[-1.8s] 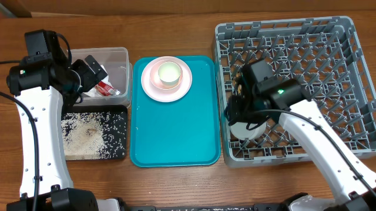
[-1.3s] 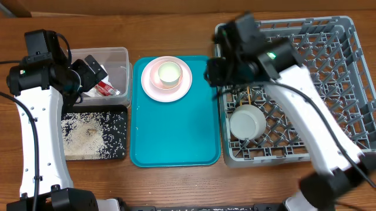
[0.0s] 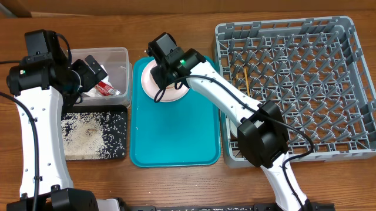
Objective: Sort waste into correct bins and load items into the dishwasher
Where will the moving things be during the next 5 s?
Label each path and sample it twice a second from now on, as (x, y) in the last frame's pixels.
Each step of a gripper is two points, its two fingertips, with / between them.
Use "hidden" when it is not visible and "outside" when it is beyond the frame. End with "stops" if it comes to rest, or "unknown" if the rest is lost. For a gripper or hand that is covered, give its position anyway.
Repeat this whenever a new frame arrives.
robot's right gripper: (159, 77)/(165, 74) (161, 78)/(166, 75) (163, 80)/(167, 78) (165, 82)/(168, 80) (165, 82)/(168, 80) (165, 81)/(167, 80) (165, 78)/(165, 78) (162, 74)/(162, 74) (161, 70)/(161, 70) (185, 25)/(185, 25) (240, 9)/(240, 9)

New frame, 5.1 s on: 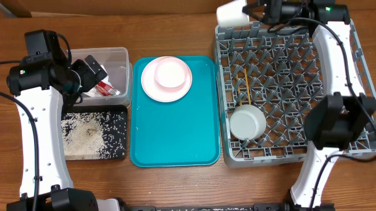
white cup: (233, 14) (233, 30) (233, 34) (234, 37) (234, 40) (241, 42) (249, 46) stops
robot's right gripper: (242, 13)/(243, 13) (243, 28)/(243, 28) (243, 30)/(244, 30) (244, 32)/(244, 32) (244, 36)/(244, 36) (254, 39)/(255, 40) (264, 43)/(268, 47) (267, 30)/(267, 30) (254, 30)/(255, 30) (256, 40)/(256, 40) (255, 42)/(255, 42)

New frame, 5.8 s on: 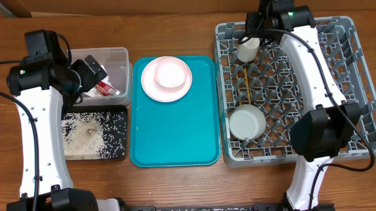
robot's right gripper: (253, 28)/(254, 28) (249, 45)/(249, 45) (246, 43)/(248, 42) (181, 66)/(189, 63) (149, 84)/(159, 76) (151, 86)/(159, 78) (161, 82)/(168, 76) (161, 84)/(167, 79) (164, 86)/(168, 83) stops

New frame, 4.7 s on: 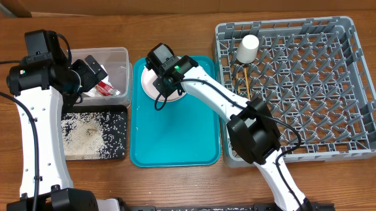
pink bowl: (171, 72) (171, 72) (171, 72) (170, 70) (176, 66) (221, 53) (244, 53) (241, 67) (238, 69) (235, 71) (235, 75)
robot's right gripper: (165, 86)/(168, 84) (166, 86)/(167, 84) (165, 85)/(165, 85) (159, 85)/(160, 85) (166, 69)/(166, 69) (224, 41)/(224, 41) (252, 50)/(252, 50) (245, 61)/(245, 61) (242, 64)/(242, 64) (242, 68)/(241, 68) (241, 72)/(241, 72)

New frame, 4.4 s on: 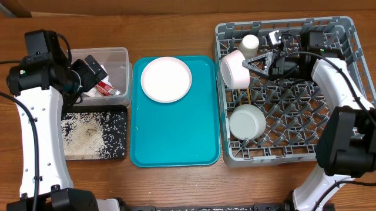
pink bowl: (235, 70) (235, 74) (234, 76) (237, 75) (244, 75) stops
robot's right gripper: (242, 65)/(242, 65) (241, 71)/(241, 71) (240, 72)/(240, 72) (241, 71)/(241, 71) (256, 68)/(256, 69) (266, 72)/(269, 75) (258, 64)/(262, 66) (195, 74)/(201, 72) (184, 73)/(192, 70) (184, 82)/(191, 79) (180, 87)/(185, 85)

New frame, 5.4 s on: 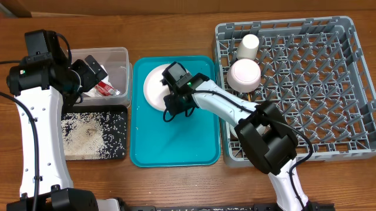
pink plate: (169, 88) (169, 91) (169, 91) (169, 91) (168, 93) (166, 96) (201, 87) (262, 68) (322, 50) (300, 59) (277, 69)
robot's right gripper: (172, 111)/(175, 110) (169, 103)/(173, 101) (174, 87)/(198, 80) (188, 89)/(196, 86) (190, 91)/(193, 90) (189, 92)/(189, 92) (206, 66)/(206, 66) (291, 39)/(291, 39) (327, 53)/(327, 53) (313, 61)/(313, 61) (290, 62)/(297, 61)

